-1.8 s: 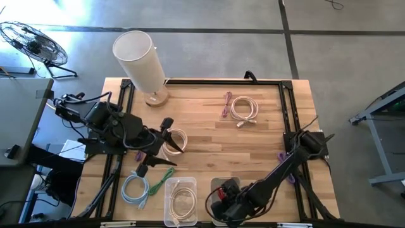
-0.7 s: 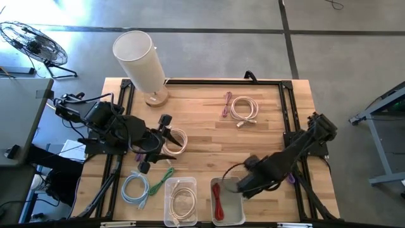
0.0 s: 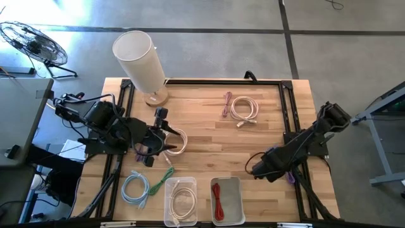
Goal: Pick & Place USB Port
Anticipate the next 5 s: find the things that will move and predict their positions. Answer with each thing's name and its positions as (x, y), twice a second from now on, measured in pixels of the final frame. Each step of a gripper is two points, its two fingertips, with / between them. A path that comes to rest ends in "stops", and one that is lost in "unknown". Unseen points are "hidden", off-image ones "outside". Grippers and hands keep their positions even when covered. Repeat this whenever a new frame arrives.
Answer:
purple bundled cable: (286, 168) (286, 168) (286, 168) (286, 168) (285, 168) (279, 170) (256, 172) (233, 181) (226, 198) (226, 203) (225, 204)
robot's left gripper: (181, 135)/(178, 146) (181, 133)/(178, 145) (181, 133)/(178, 145) (181, 134)/(178, 145) (180, 135)/(176, 146) (179, 135)/(176, 146) (179, 136)/(176, 147) (179, 137)/(175, 148) (176, 139)/(173, 150) (171, 146)/(167, 156) (169, 147)/(165, 158)
robot's right gripper: (287, 170)/(295, 164) (284, 169)/(292, 164) (283, 169)/(291, 164) (283, 171)/(290, 166) (282, 171)/(288, 168) (283, 171)/(283, 170) (257, 169)/(257, 169) (232, 184)/(232, 184) (227, 205)/(227, 205) (226, 207)/(226, 207) (224, 210)/(228, 208)

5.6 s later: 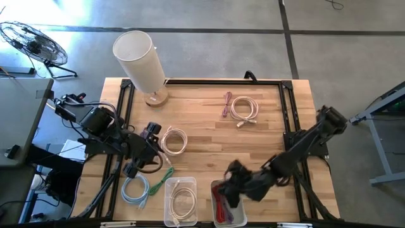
robot's left gripper: (164, 153)/(158, 163) (165, 150)/(160, 160) (168, 141)/(165, 151) (172, 136)/(171, 147) (166, 144)/(163, 153) (170, 145)/(167, 153) (168, 148)/(165, 155) (172, 145)/(168, 151) (172, 144)/(168, 151) (169, 148)/(166, 155) (168, 149)/(168, 150)
robot's right gripper: (216, 188)/(219, 184) (228, 141)/(231, 133) (249, 121)/(252, 114) (251, 118)/(253, 112) (251, 121)/(252, 114) (250, 125)/(251, 118) (250, 131)/(251, 124) stops

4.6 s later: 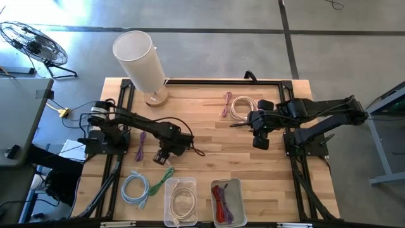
white coiled cable: (173, 142) (173, 137) (177, 134) (175, 158) (180, 178) (186, 195) (184, 202) (178, 201) (182, 204) stops
robot's left gripper: (169, 149)/(166, 155) (167, 147)/(167, 148) (182, 145)/(182, 147) (184, 170)/(184, 171) (185, 215)/(185, 217) (197, 217)/(198, 218) (197, 213)/(198, 214) (186, 209)/(186, 210) (191, 213)/(192, 214) (193, 214)/(194, 215) (188, 212)/(192, 218)
robot's right gripper: (250, 131)/(251, 124) (250, 131)/(251, 124) (251, 131)/(252, 124) (250, 130)/(252, 124) (249, 129)/(252, 123) (251, 134)/(252, 127) (253, 136)/(254, 129) (254, 135)/(253, 128) (254, 136)/(254, 129) (255, 138)/(254, 131) (256, 141)/(255, 134)

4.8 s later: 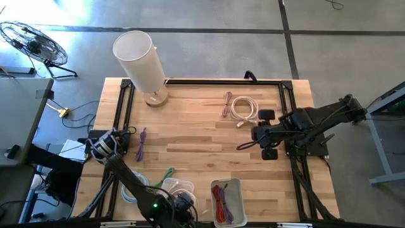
robot's left gripper: (191, 215)/(194, 219) (182, 202)/(187, 208) (162, 165)/(165, 169) (148, 158)/(151, 161) (144, 148)/(147, 151) (134, 147)/(140, 154) (132, 140)/(140, 147) (128, 149)/(136, 154) (136, 147)/(144, 152) (138, 147)/(146, 152) (137, 151)/(145, 155)
robot's right gripper: (255, 141)/(255, 134) (257, 141)/(257, 134) (263, 144)/(262, 137) (268, 143)/(267, 136) (268, 137)/(268, 130) (268, 136)/(268, 129) (267, 134)/(267, 127) stops

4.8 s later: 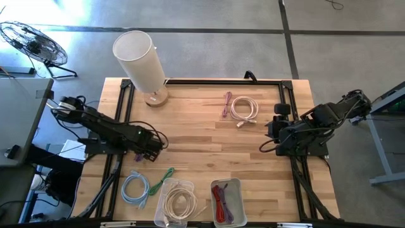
purple bundled cable: (141, 146) (149, 141) (161, 137) (190, 134) (214, 133) (218, 139) (219, 141) (220, 142) (233, 148) (240, 165) (239, 185)
robot's left gripper: (139, 151)/(146, 155) (140, 154)/(141, 154) (158, 144)/(159, 144) (194, 131)/(194, 131) (217, 144)/(217, 144) (219, 148)/(219, 148) (220, 149)/(220, 149) (219, 148)/(219, 149) (219, 148)/(219, 149) (208, 143)/(208, 143) (191, 135)/(191, 136)
robot's right gripper: (266, 134)/(265, 127) (265, 134)/(265, 127) (265, 134)/(265, 127) (254, 146)/(252, 137) (245, 150)/(242, 138) (232, 152)/(228, 136) (222, 150)/(218, 135) (215, 152)/(213, 145) (222, 153)/(221, 152) (250, 149)/(249, 148) (245, 192)/(245, 191)

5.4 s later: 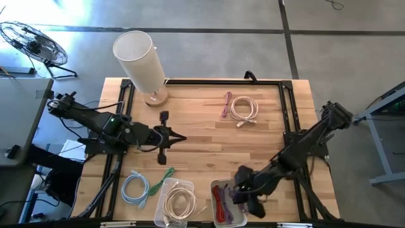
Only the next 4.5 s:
purple bundled cable: (238, 201) (233, 210) (229, 198) (233, 196) (237, 201) (232, 199) (228, 197) stops
robot's left gripper: (187, 138)/(187, 138) (182, 149)/(182, 149) (181, 154)/(180, 155) (179, 152)/(179, 153) (179, 152)/(179, 152) (179, 151)/(178, 151) (178, 151)/(178, 151) (181, 146)/(181, 146) (178, 134)/(178, 134) (171, 119)/(171, 119)
robot's right gripper: (233, 204)/(233, 203) (223, 211)/(223, 210) (226, 198)/(226, 197) (232, 194)/(232, 193) (234, 199)/(234, 199) (231, 200)/(235, 198) (229, 195)/(231, 191) (236, 159)/(234, 150) (239, 127)/(241, 118) (249, 119)/(251, 111)

